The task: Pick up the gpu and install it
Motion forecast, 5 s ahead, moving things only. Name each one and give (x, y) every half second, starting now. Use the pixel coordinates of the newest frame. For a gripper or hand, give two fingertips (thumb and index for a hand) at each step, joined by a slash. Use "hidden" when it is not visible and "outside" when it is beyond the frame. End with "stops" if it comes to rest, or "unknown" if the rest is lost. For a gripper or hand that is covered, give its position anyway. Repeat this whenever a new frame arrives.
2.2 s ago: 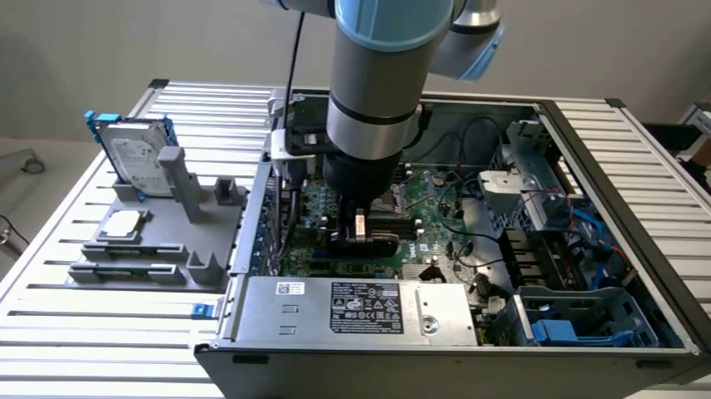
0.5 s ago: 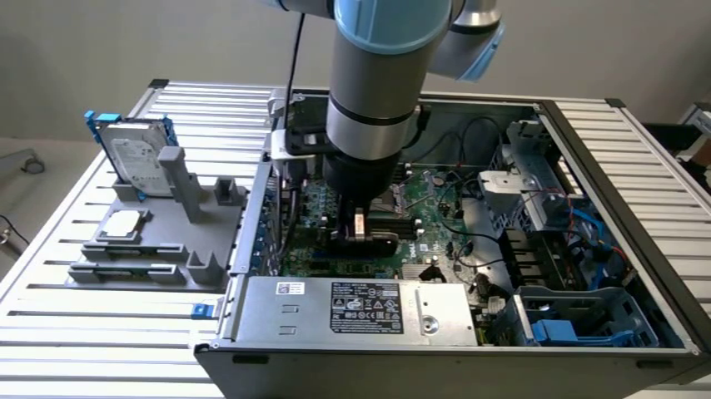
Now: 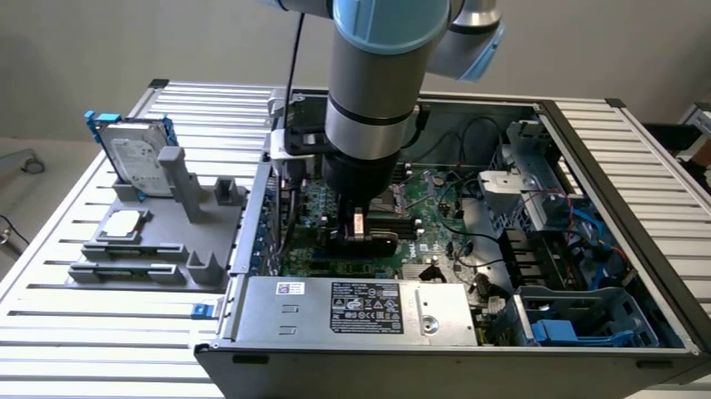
gripper: (343, 233)/(344, 243) (343, 232)/(344, 243) (343, 231)/(345, 244) (343, 230)/(345, 243) (343, 229)/(345, 243) (342, 221)/(346, 247) (342, 207)/(347, 244) (342, 198)/(348, 235) (343, 200)/(347, 224) (344, 207)/(345, 215) (344, 214)/(344, 214)

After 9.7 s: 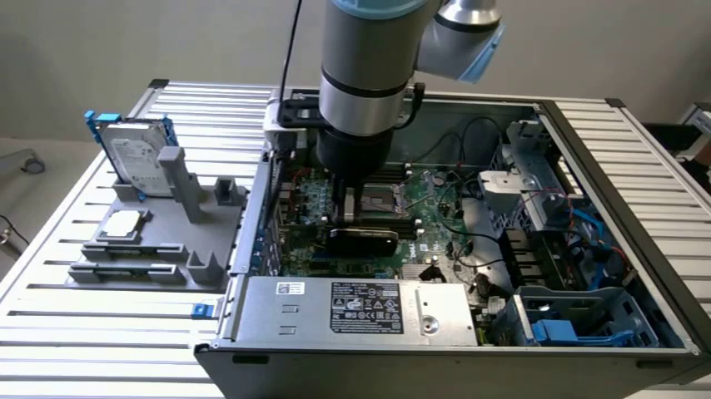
gripper: (341, 223)/(341, 224) (339, 224)/(339, 225) (338, 225)/(338, 226) (337, 225)/(337, 226) (337, 223)/(337, 223) (337, 216)/(337, 217) (335, 213)/(335, 214) (326, 212)/(326, 212) (315, 211)/(315, 212) (307, 212)/(307, 213) (302, 214)/(302, 214)

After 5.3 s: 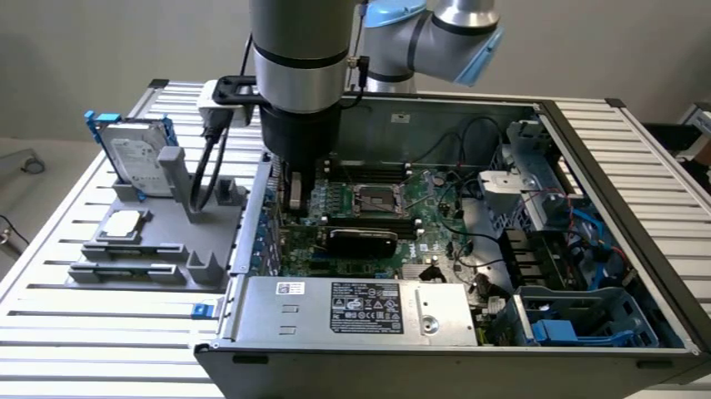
gripper: (300, 214)/(300, 214) (298, 213)/(298, 214) (295, 213)/(295, 214) (291, 213)/(291, 214) (289, 213)/(289, 214) (288, 210)/(288, 211) (288, 211)/(288, 211) stops

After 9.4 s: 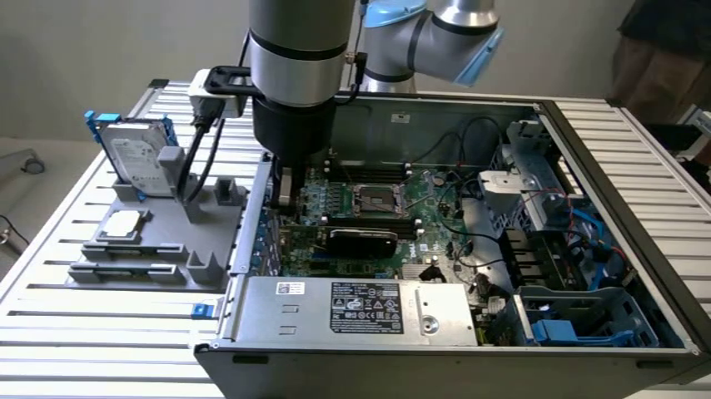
hand on the left: outside outside (600, 61)/(589, 65) (583, 73)/(573, 79) (553, 81)/(543, 85) outside outside outside outside outside outside
hand on the right: outside outside outside outside (614, 61)/(624, 70) (586, 66)/(593, 75) (553, 68)/(556, 77) (500, 69)/(501, 77) outside outside outside

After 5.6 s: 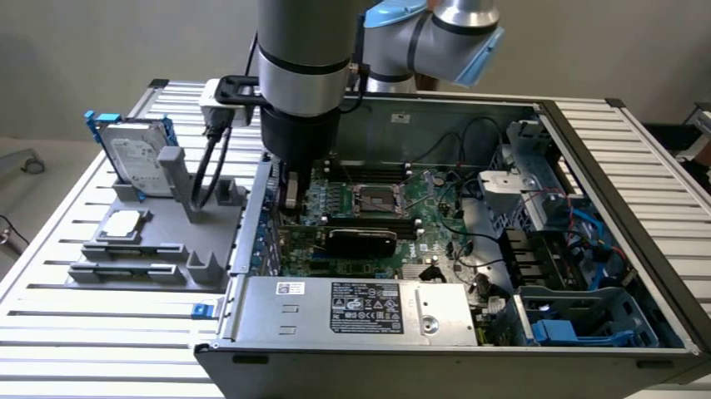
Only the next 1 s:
gripper: (293, 212)/(293, 212) (301, 209)/(301, 210) (307, 203)/(307, 204)

